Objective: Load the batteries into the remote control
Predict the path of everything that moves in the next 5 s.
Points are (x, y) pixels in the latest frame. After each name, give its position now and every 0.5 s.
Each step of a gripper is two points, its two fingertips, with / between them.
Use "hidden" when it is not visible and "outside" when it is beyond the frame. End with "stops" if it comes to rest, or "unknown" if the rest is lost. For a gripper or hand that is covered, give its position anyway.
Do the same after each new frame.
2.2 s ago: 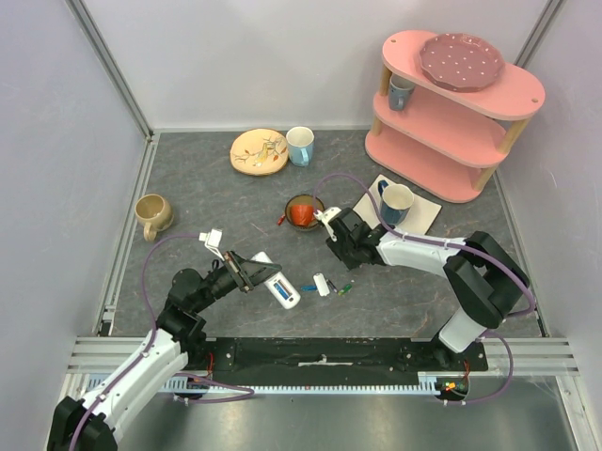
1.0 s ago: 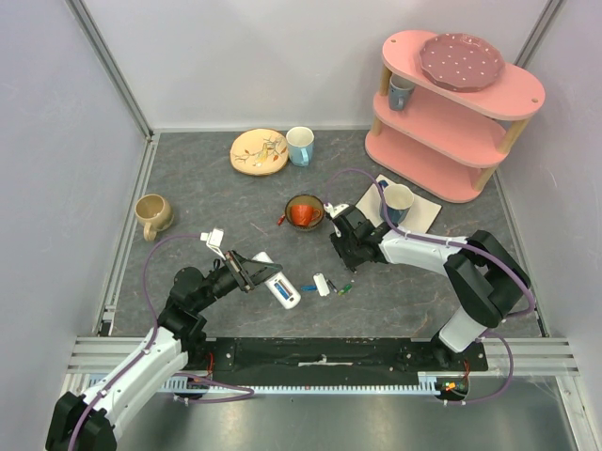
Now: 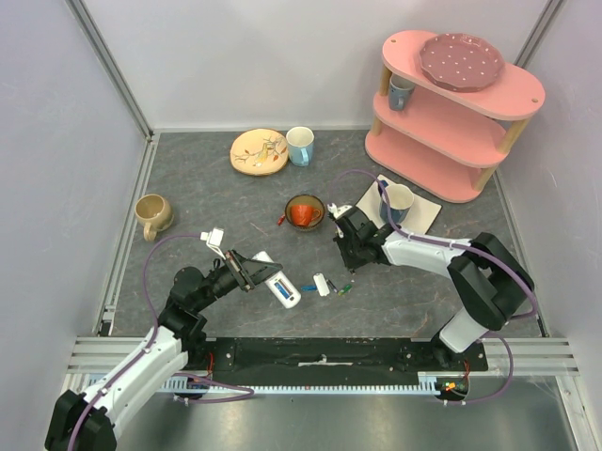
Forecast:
white remote control: (277, 280) (279, 280) (286, 273) (291, 270) (297, 268) stops
blue battery: (352, 270) (350, 262) hidden hidden hidden hidden (306, 273) (305, 276) stops
robot's left gripper: (279, 265)/(281, 265) (281, 267)/(283, 266) (288, 259)/(290, 258) (294, 255)/(295, 254) (301, 253)/(301, 252) stops
robot's right gripper: (348, 264)/(348, 264) (347, 253)/(347, 253) (333, 244)/(333, 244) (321, 241)/(321, 241) (306, 256)/(306, 256) (307, 257)/(307, 257) (303, 263)/(303, 263) (303, 266)/(303, 266) stops

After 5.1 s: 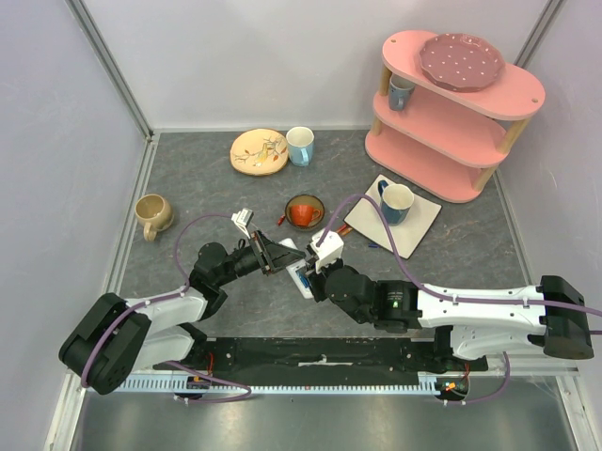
white remote control: (298, 269) (296, 267) (297, 265) (298, 263) (299, 261) (300, 261) (300, 260) (300, 260) (300, 260) (300, 259) (299, 255)
blue battery: (305, 279) (303, 276) hidden (306, 271) (306, 270) (306, 270) (307, 270) (307, 270) (307, 269) (307, 269) (305, 264)
robot's left gripper: (304, 254)/(305, 253) (303, 253)/(304, 251) (303, 250)/(304, 249) (303, 249)/(304, 248) (304, 247)/(304, 246) (304, 247)/(304, 246) (304, 246)/(304, 245) stops
robot's right gripper: (302, 269)/(303, 268) (301, 270)/(305, 267) (299, 271)/(310, 263) (309, 257)/(336, 247) (303, 264)/(326, 260) (301, 260)/(321, 261) (299, 259)/(318, 261) stops

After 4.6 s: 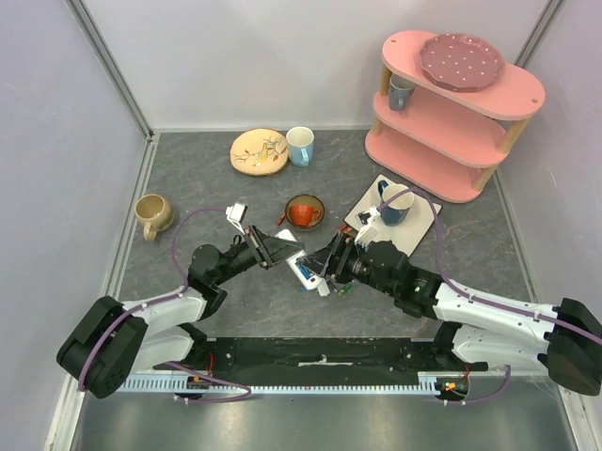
robot's right gripper: (300, 260)/(315, 264) (301, 261)/(315, 265) (301, 261)/(317, 264) (298, 258)/(316, 255) (302, 258)/(316, 254) (302, 261)/(310, 257) (303, 259)/(306, 258) (300, 260)/(310, 256) (302, 272)/(309, 267) (303, 272)/(308, 267) (314, 255)/(330, 246)

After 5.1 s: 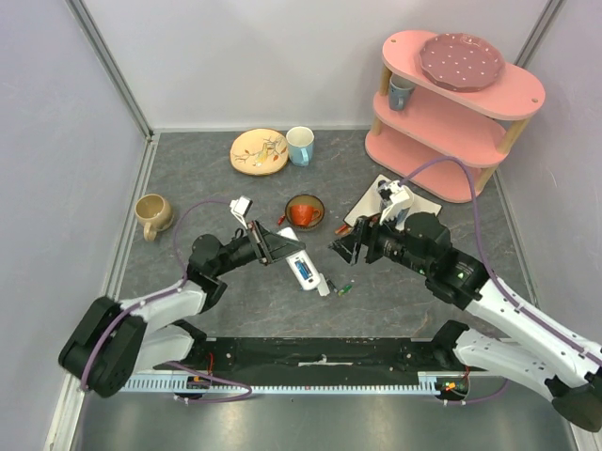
white remote control: (298, 258) (286, 271) (282, 274) stops
blue battery: (305, 269) (293, 280) (290, 284) stops
robot's left gripper: (304, 244)/(304, 244) (286, 258)/(287, 258) stops
robot's right gripper: (328, 243)/(347, 235) (330, 292)/(344, 284) (322, 300)/(336, 291) (316, 291)/(331, 283) (324, 286)/(341, 277) (325, 297)/(340, 287) (321, 293)/(334, 284) (322, 289)/(327, 286) (330, 285)/(337, 281) (323, 291)/(335, 282) (320, 287)/(332, 278)

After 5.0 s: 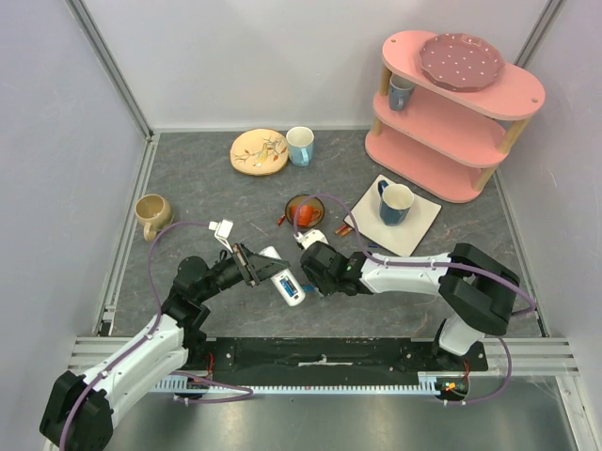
white battery cover: hidden hidden hidden (353, 266) (353, 275) (352, 278) (351, 279) (350, 279) (345, 276) hidden (342, 270)
robot's right gripper: (320, 286)/(332, 278) (320, 284)/(326, 279) (327, 272)/(334, 269) (353, 256)/(360, 258) (363, 269)/(368, 274) (355, 271)/(361, 278) (345, 264)/(356, 270) (357, 285)/(357, 285) (343, 280)/(343, 280) (345, 266)/(345, 266) (333, 263)/(349, 255)

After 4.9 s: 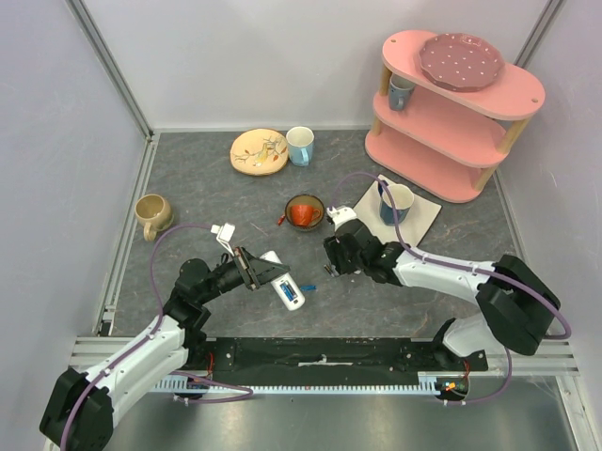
white remote control: (282, 281) (282, 281) (282, 281) (282, 281) (283, 281) (283, 281) (283, 281) (284, 280) (290, 270) (292, 264) (293, 265)
white battery cover: (341, 270) (346, 271) (346, 271) (346, 272) (346, 273) (346, 273) (346, 272) (345, 265) (327, 261) (308, 267) (300, 269)
blue battery: (289, 290) (289, 290) (289, 290) (289, 290) (290, 290) (290, 290) (290, 290) (291, 289) (296, 278) (298, 272) hidden
robot's left gripper: (287, 267)/(288, 267) (286, 266)/(288, 266) (286, 266)/(288, 266) (287, 267)/(288, 267) (287, 267)/(288, 267) (287, 266)/(289, 267) (287, 267)/(289, 267) (288, 267)/(290, 267) (293, 255)/(295, 254) (294, 249)/(296, 247) (296, 252)/(298, 250)
robot's right gripper: (332, 263)/(348, 256) (341, 268)/(354, 261) (341, 269)/(353, 263) (345, 272)/(351, 269) (346, 279)/(360, 273) (345, 278)/(357, 271) (346, 277)/(354, 271) (349, 273)/(355, 270) (334, 259)/(340, 255) (313, 277)/(318, 272) (304, 275)/(310, 270)

